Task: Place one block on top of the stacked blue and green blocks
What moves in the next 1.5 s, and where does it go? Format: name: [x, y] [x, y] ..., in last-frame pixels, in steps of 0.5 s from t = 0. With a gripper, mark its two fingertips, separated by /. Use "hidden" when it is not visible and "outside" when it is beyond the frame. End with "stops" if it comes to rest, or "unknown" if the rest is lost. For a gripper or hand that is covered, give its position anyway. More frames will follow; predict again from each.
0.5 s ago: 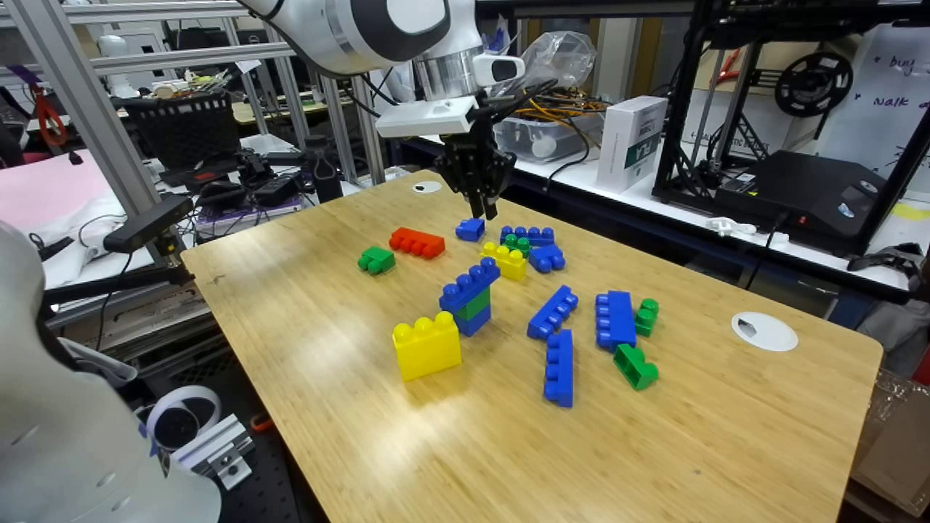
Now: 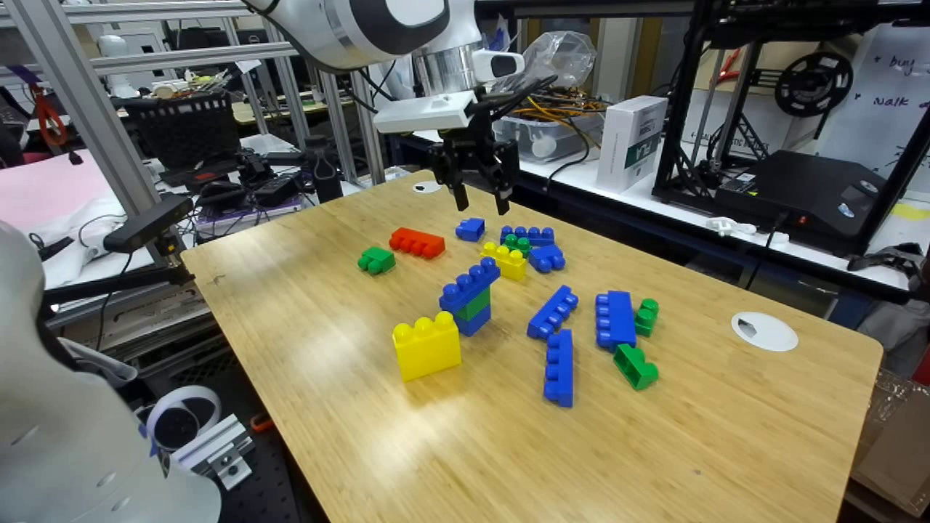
gripper: [504, 211]/[467, 209] [494, 216]/[449, 206] [483, 222]/[438, 210] [478, 224]/[435, 212]

